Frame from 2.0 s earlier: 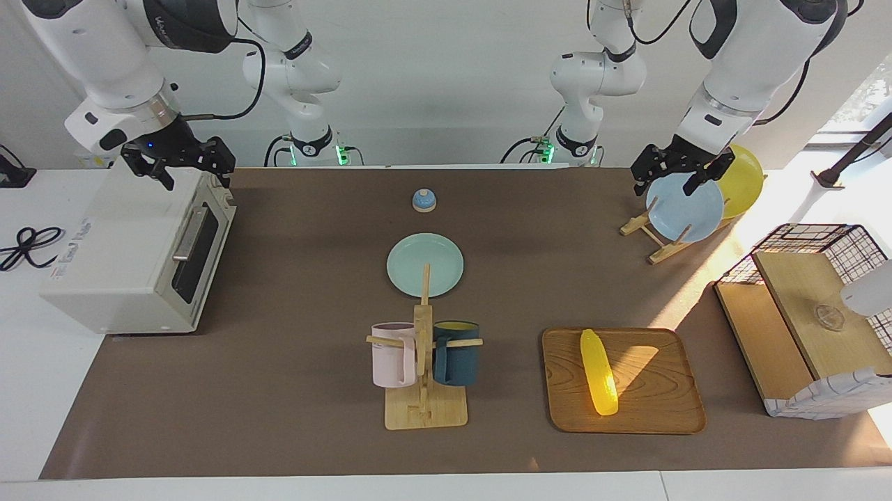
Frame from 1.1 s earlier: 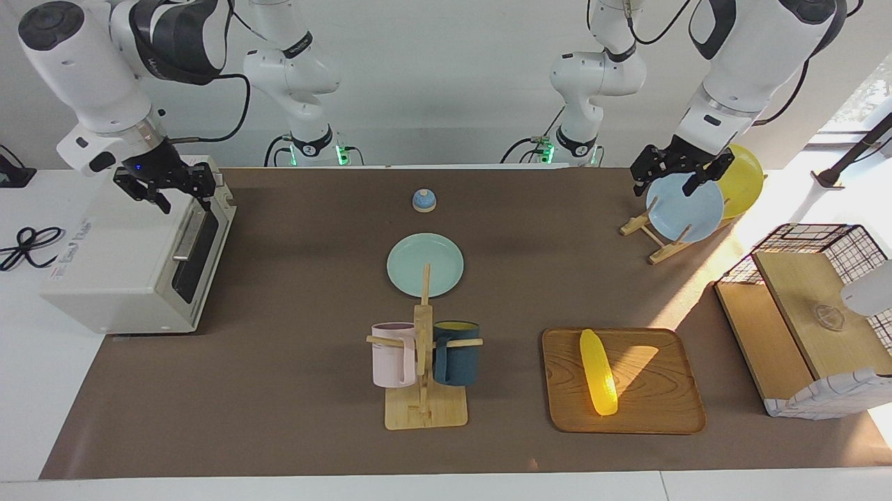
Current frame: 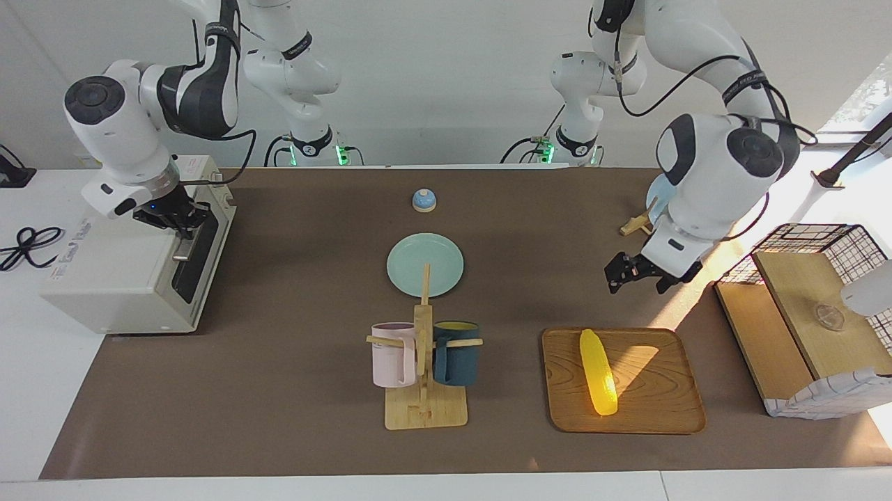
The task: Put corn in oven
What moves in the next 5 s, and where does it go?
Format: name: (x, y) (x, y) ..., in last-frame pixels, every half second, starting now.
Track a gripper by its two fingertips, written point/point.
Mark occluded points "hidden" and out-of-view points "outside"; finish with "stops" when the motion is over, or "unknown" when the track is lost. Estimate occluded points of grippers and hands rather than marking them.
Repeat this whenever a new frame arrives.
yellow corn cob: (598, 372) (598, 372) (598, 372) (597, 371) (591, 342) (544, 275) (453, 240) (427, 242) (425, 259) stops
oven door with glass window: (199, 252) (201, 253) (210, 259) (227, 270) (236, 275) (240, 275) (234, 274) (231, 272) (241, 275) stops
robot's left gripper: (612, 301)/(656, 300) (592, 370)/(634, 371) (582, 382)/(623, 386) (586, 385)/(610, 388) (588, 359)/(612, 362) (532, 283)/(556, 284) (432, 254)/(454, 254) (409, 268)/(429, 269) (411, 272)/(433, 273) (424, 270)/(461, 270) (548, 256)/(591, 256)
robot's right gripper: (187, 234)/(187, 234) (189, 235)/(189, 235) (224, 243)/(224, 243) (265, 262)/(265, 262) (278, 274)/(279, 274) (280, 276)/(284, 276) (269, 264)/(295, 264) (262, 262)/(289, 263) (279, 266)/(295, 266) (308, 264)/(319, 264) (383, 256)/(396, 256)

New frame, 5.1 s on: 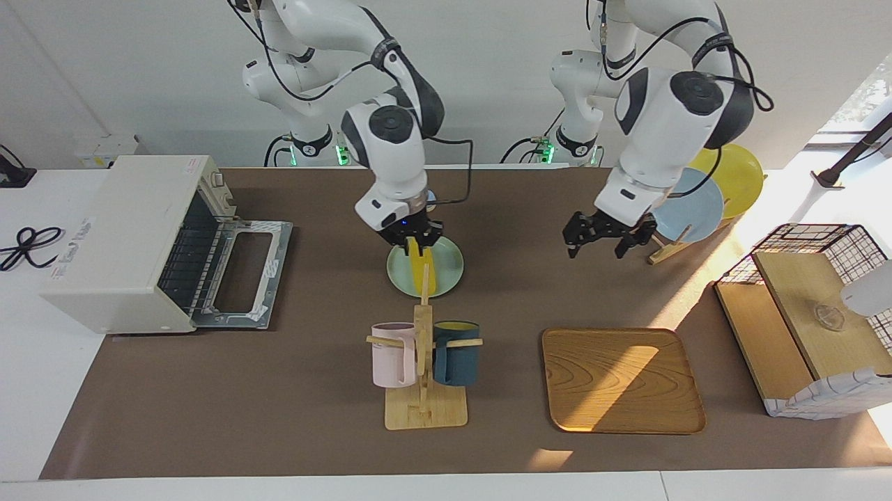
yellow corn cob: (421, 264) (421, 264) (421, 264) (423, 263) (402, 259) (331, 266) (236, 260) (194, 257) (194, 259) (199, 260) (202, 263)
pale green plate: (425, 264) (425, 264) (425, 264) (427, 263) (401, 262) (326, 270) (247, 265) (204, 261) (198, 265) stops
robot's left gripper: (572, 256)/(615, 255) (637, 215)/(681, 214) (626, 194)/(671, 194) (632, 205)/(677, 206) (630, 207)/(676, 208) (633, 206)/(678, 208) (638, 206)/(685, 207) stops
robot's right gripper: (403, 254)/(416, 255) (464, 267)/(478, 269) (460, 264)/(474, 266) (459, 265)/(465, 266) (440, 260)/(441, 260) (366, 273)/(367, 274) (272, 262)/(274, 262) (242, 259)/(244, 259) (235, 262)/(240, 263) (231, 263)/(242, 265) (278, 275)/(279, 275)

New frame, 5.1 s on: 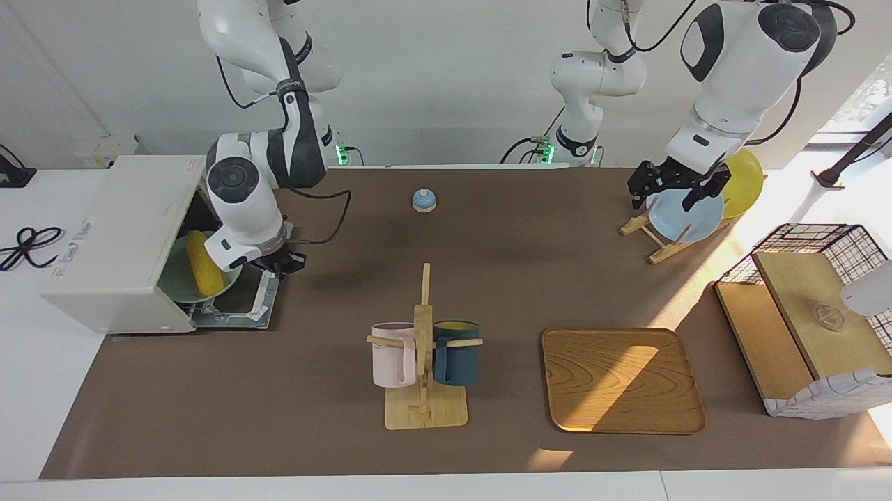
yellow corn cob: (202, 263) (202, 263) (202, 263) (195, 261) (184, 259) hidden hidden hidden hidden hidden hidden
pale green plate: (199, 267) (199, 267) (199, 267) (194, 266) (180, 264) (168, 264) stops
oven door with glass window: (244, 274) (244, 274) (244, 274) (237, 273) (218, 264) (200, 253) stops
robot's right gripper: (283, 279)/(284, 279) (291, 281)/(291, 281) (283, 278)/(283, 278) (280, 273)/(280, 273) (236, 246)/(237, 246) (189, 234)/(189, 234) (181, 228)/(192, 228) (161, 196)/(212, 194) (176, 193)/(227, 193) (175, 190)/(227, 191) (178, 182)/(229, 183)

